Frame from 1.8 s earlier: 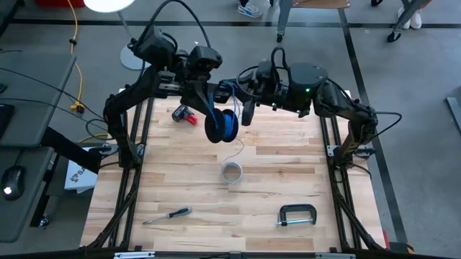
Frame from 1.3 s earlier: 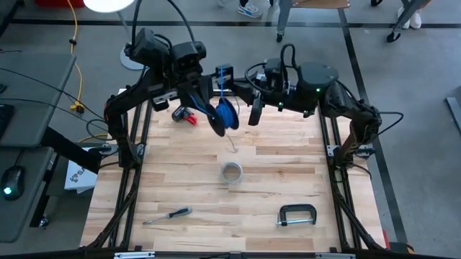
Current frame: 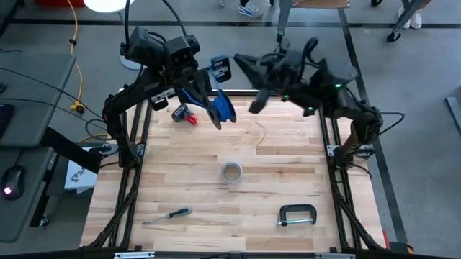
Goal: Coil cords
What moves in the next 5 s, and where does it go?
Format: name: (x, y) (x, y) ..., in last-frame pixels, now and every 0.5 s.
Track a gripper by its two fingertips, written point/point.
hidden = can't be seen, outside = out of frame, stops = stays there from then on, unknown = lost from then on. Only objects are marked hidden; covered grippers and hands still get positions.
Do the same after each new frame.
black spool: (222, 109) (227, 95) (229, 81) (227, 81) (240, 70) (243, 66) (225, 59) (191, 51) (194, 50) (209, 57) (210, 58)
blue cord: (226, 103) (232, 99) (234, 88) (233, 86) (244, 83) (247, 80) (229, 77) (198, 73) (193, 72) (211, 79) (212, 79)
robot's left gripper: (206, 105)/(206, 105) (212, 93)/(212, 93) (213, 80)/(213, 80) (211, 79)/(211, 79) (226, 73)/(226, 73) (233, 65)/(233, 65) (201, 54)/(201, 54) (172, 51)/(172, 51) (179, 52)/(179, 52) (195, 59)/(195, 59) (195, 59)/(195, 59)
robot's right gripper: (236, 55)/(236, 55) (226, 79)/(226, 79) (221, 96)/(221, 96) (230, 86)/(230, 86) (233, 82)/(233, 82) (235, 84)/(235, 84) (233, 89)/(233, 89) (224, 112)/(231, 98) (213, 71)/(224, 56) (203, 80)/(209, 65) (201, 80)/(206, 71)

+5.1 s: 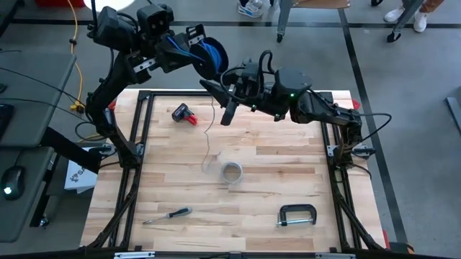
black spool: (210, 58) (205, 56) (205, 56) (204, 55) (200, 49) (191, 33) (181, 16) (179, 13) (188, 45) (188, 75) (192, 74)
blue cord: (211, 79) (205, 78) (207, 78) (207, 79) (205, 77) (203, 77) (200, 76) (203, 79) (219, 87) (223, 96) (225, 98)
robot's left gripper: (195, 59)/(195, 59) (191, 58)/(191, 58) (191, 57)/(191, 57) (190, 57)/(190, 57) (185, 49)/(185, 49) (170, 19)/(170, 19) (154, 3)/(154, 3) (163, 4)/(163, 4) (177, 41)/(177, 41) (181, 72)/(181, 72) (190, 89)/(190, 89)
robot's right gripper: (201, 80)/(204, 73) (200, 83)/(203, 78) (200, 84)/(202, 79) (200, 85)/(202, 80) (201, 84)/(201, 84) (201, 93)/(201, 93) (202, 97)/(202, 97) (206, 105)/(206, 105) (218, 109)/(218, 109) (226, 107)/(226, 107) (225, 107)/(225, 107)

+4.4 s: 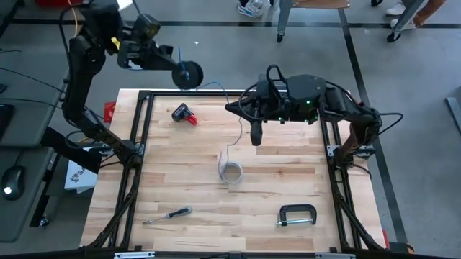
black spool: (187, 75) (192, 74) (196, 73) (200, 73) (208, 99) (214, 120) (215, 115) (220, 105) (226, 88) (220, 72) (207, 57)
blue cord: (223, 95) (224, 98) (226, 100) (228, 103) (226, 114) (224, 123) (222, 122) (222, 116) (223, 104) (220, 92) (214, 79)
robot's left gripper: (179, 68)/(179, 68) (189, 88)/(189, 88) (190, 76)/(190, 76) (192, 67)/(192, 67) (191, 96)/(191, 96) (210, 114)/(210, 114) (210, 120)/(210, 120) (204, 95)/(204, 95) (209, 84)/(209, 84) (199, 68)/(199, 68) (193, 56)/(193, 56)
robot's right gripper: (226, 107)/(226, 107) (225, 106)/(225, 106) (227, 112)/(227, 112) (229, 121)/(229, 121) (233, 112)/(233, 112) (226, 105)/(226, 105) (224, 101)/(224, 101) (217, 104)/(217, 104) (211, 98)/(211, 98) (212, 105)/(212, 105) (215, 102)/(215, 100)

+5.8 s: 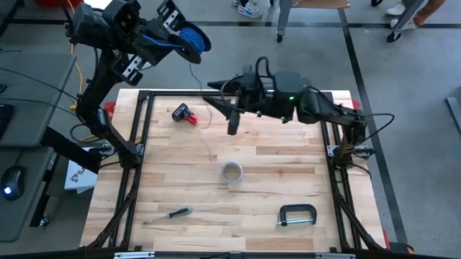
black spool: (191, 42) (192, 40) (192, 38) (192, 37) (192, 24) (202, 40) (181, 38) (189, 80) (212, 118) (226, 126) (229, 124)
blue cord: (193, 69) (191, 65) (191, 65) (191, 65) (198, 75) (218, 81) (220, 84) (226, 98) (232, 114) (234, 121) (233, 121)
robot's left gripper: (176, 44)/(175, 44) (176, 41)/(176, 42) (176, 41)/(176, 41) (176, 40)/(176, 40) (178, 26)/(178, 26) (190, 39)/(190, 39) (170, 35)/(170, 35) (176, 76)/(176, 76) (205, 111)/(205, 111) (219, 123)/(219, 123) (215, 108)/(215, 108)
robot's right gripper: (204, 97)/(209, 85) (189, 98)/(194, 88) (190, 99)/(194, 90) (191, 98)/(191, 98) (206, 100)/(206, 100) (222, 98)/(222, 98) (233, 101)/(233, 101) (238, 94)/(238, 94) (237, 81)/(237, 81) (223, 90)/(223, 90) (223, 93)/(223, 93)

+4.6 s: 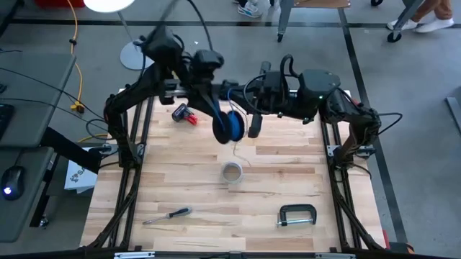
black spool: (228, 127) (230, 123) (230, 121) (224, 90) (213, 60) (201, 45) (199, 42) (195, 39) (184, 35) stops
blue cord: (234, 122) (233, 121) (230, 121) (226, 104) (218, 84) (203, 71) (200, 67) (195, 65) (184, 63) stops
robot's left gripper: (219, 119)/(219, 119) (216, 108)/(216, 108) (218, 113)/(218, 113) (202, 90)/(201, 90) (199, 56)/(198, 56) (187, 44)/(186, 44) (181, 40)/(181, 40) (175, 36)/(174, 36) (165, 33)/(165, 33) stops
robot's right gripper: (223, 91)/(223, 91) (221, 93)/(221, 93) (217, 98)/(217, 98) (217, 101)/(217, 101) (217, 102)/(217, 102) (213, 97)/(217, 87) (196, 106)/(201, 96) (198, 102)/(200, 98) (197, 104)/(200, 98) (195, 104)/(199, 97) (200, 107)/(207, 94)

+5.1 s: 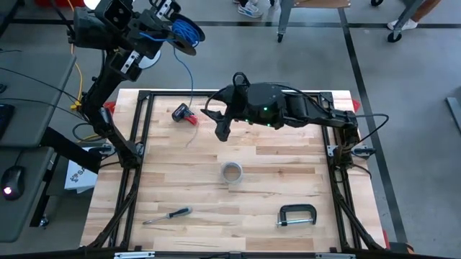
black spool: (185, 34) (186, 34) (186, 33) (187, 32) (187, 32) (187, 32) (184, 23) (174, 42) (175, 66) (188, 89) (203, 114)
blue cord: (187, 64) (190, 65) (189, 64) (188, 63) (188, 63) (189, 63) (192, 71) (204, 83) (216, 91) (222, 99) (222, 114)
robot's left gripper: (166, 33)/(165, 33) (166, 33)/(166, 33) (166, 33)/(166, 33) (167, 31)/(166, 31) (167, 31)/(166, 31) (167, 31)/(166, 31) (161, 18)/(160, 19) (166, 42)/(166, 42) (167, 56)/(166, 56) (185, 78)/(185, 77) (201, 111)/(201, 111)
robot's right gripper: (202, 109)/(208, 96) (198, 107)/(204, 95) (196, 113)/(200, 101) (191, 109)/(195, 101) (190, 115)/(193, 107) (189, 112)/(189, 111) (198, 122)/(198, 122) (222, 116)/(222, 116) (234, 109)/(234, 109) (240, 102)/(240, 102) (237, 93)/(237, 93)

